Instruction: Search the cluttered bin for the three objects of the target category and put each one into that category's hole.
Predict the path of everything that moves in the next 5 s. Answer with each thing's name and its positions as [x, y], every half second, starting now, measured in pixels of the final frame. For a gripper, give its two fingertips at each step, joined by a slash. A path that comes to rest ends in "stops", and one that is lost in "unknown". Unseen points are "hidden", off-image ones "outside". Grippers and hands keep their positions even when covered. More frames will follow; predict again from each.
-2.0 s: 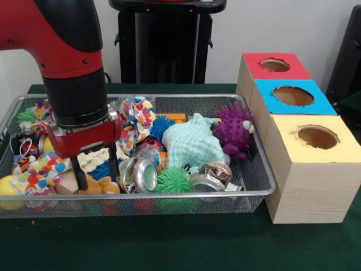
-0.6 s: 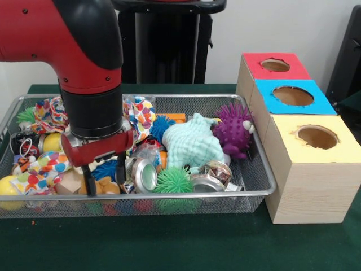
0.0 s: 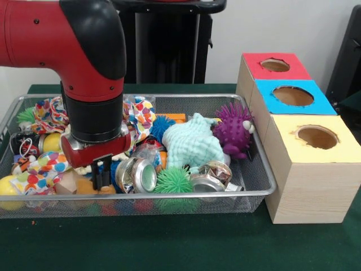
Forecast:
cream knitted cloth: [94, 139] [94, 139] [94, 139] [94, 139] [94, 139] [94, 139] [94, 139] [95, 140] [96, 143] [97, 146] [96, 146]
polka-dot cloth: [136, 124] [136, 124] [136, 124] [136, 124] [136, 124] [136, 124] [136, 124] [140, 126] stops
gripper: [101, 189]/[101, 189] [100, 187]/[100, 187] [101, 149]/[101, 149] [117, 113]/[117, 113] [135, 117]/[117, 125] [119, 137]/[100, 144] [123, 147]/[104, 154] [135, 156]/[117, 165] [135, 173]/[117, 182] [133, 175]/[114, 184] [119, 155]/[99, 163]

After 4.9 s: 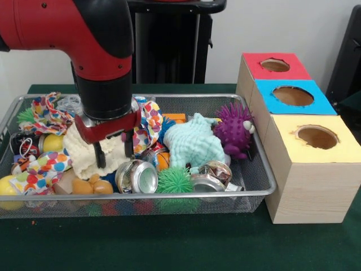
crushed silver can: [136, 177] [136, 177] [136, 177] [144, 180] [141, 179] stops
gripper: [127, 161]/[107, 170] [104, 145]/[82, 153] [110, 161]/[87, 170] [129, 176]/[108, 186] [122, 182]/[101, 194] [114, 184]/[93, 195] [102, 183]/[81, 193] [85, 179]/[65, 189] [86, 179]/[67, 189] [75, 182]/[66, 186] [70, 184]/[70, 184]

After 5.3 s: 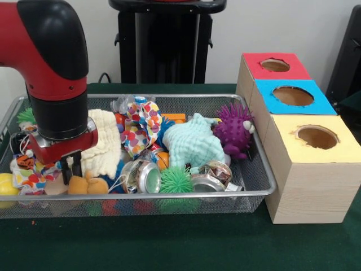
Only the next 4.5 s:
small brown plush bear: [88, 185] [99, 176] [115, 149] [128, 122] [146, 99] [181, 79] [207, 64] [221, 52] [232, 47] [252, 48]
cream knitted cloth: [94, 145] [97, 142] [97, 137] [97, 131] [106, 118] [129, 103] [153, 91] [172, 80] [187, 73] [209, 72]
polka-dot cloth: [142, 126] [142, 126] [142, 126] [142, 127] [144, 127] [149, 120] [165, 107] [180, 102] [186, 102] [188, 103]
gripper: [71, 184]/[71, 184] [85, 168]/[85, 168] [98, 141]/[98, 141] [110, 115]/[110, 115] [127, 91]/[127, 91] [166, 71]/[166, 71] [194, 59]/[194, 59] [210, 46]/[210, 46] [219, 42]/[219, 42] [241, 44]/[241, 44]

